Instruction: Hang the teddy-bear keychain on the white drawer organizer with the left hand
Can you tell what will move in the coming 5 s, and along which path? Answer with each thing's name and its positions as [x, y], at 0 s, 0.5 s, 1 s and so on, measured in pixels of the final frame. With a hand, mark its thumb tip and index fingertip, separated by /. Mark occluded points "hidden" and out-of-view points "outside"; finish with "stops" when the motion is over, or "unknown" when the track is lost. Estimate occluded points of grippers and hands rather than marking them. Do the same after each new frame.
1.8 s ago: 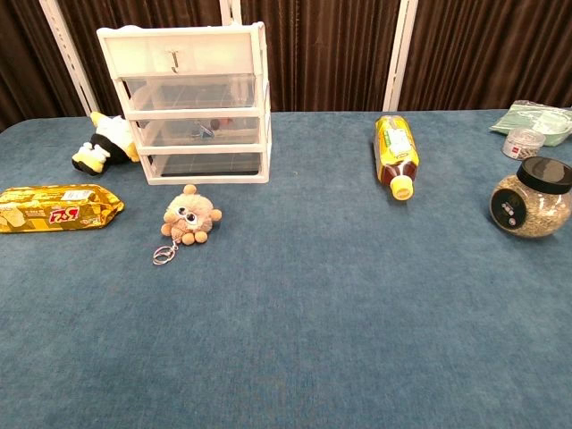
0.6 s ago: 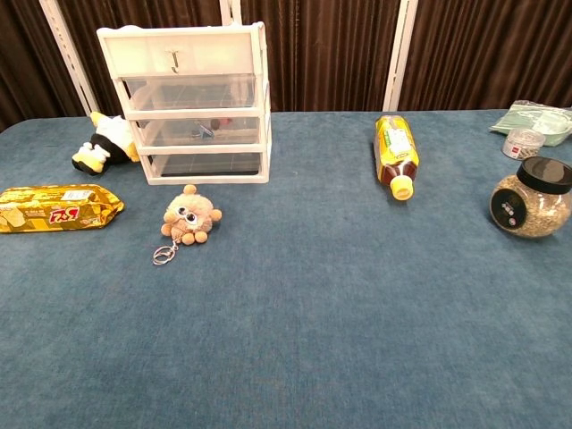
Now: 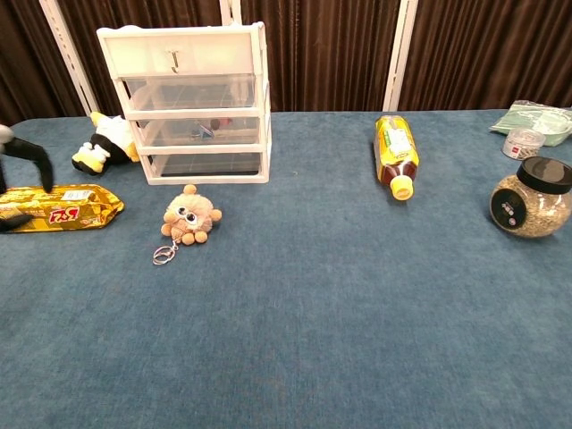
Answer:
teddy-bear keychain: [189, 219] [189, 219] [189, 219] [189, 219] [189, 219] [191, 214] [196, 197] [202, 155] [199, 135] [183, 115] [173, 115]
left robot hand: [30, 217]/[48, 190] [108, 249]/[118, 223] [150, 268]/[156, 246] [161, 269]/[162, 256] [160, 262]/[159, 253] [160, 233]/[161, 226] [172, 171]/[173, 165] [183, 111]/[185, 104] [184, 85]/[185, 78] [170, 62]/[170, 55] [165, 59]/[164, 53]

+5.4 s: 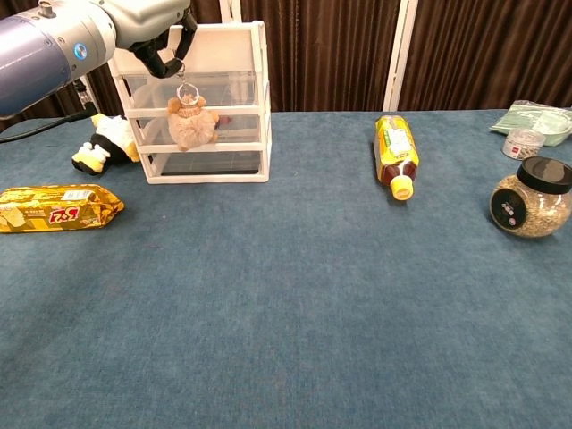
teddy-bear keychain: [191, 121] [194, 110] [192, 111] [189, 113] [190, 116] [189, 120] [186, 121] [186, 122] [186, 127] [187, 132] [187, 132]
left robot hand: [179, 63]/[179, 57] [183, 51]/[183, 45] [181, 52]/[181, 45] [177, 55]/[179, 48] [178, 58]/[179, 53] [177, 63]/[177, 57] [176, 64]/[174, 46] [180, 63]/[178, 37] [187, 55]/[184, 19] [196, 44]/[190, 0] [71, 98]/[71, 2]

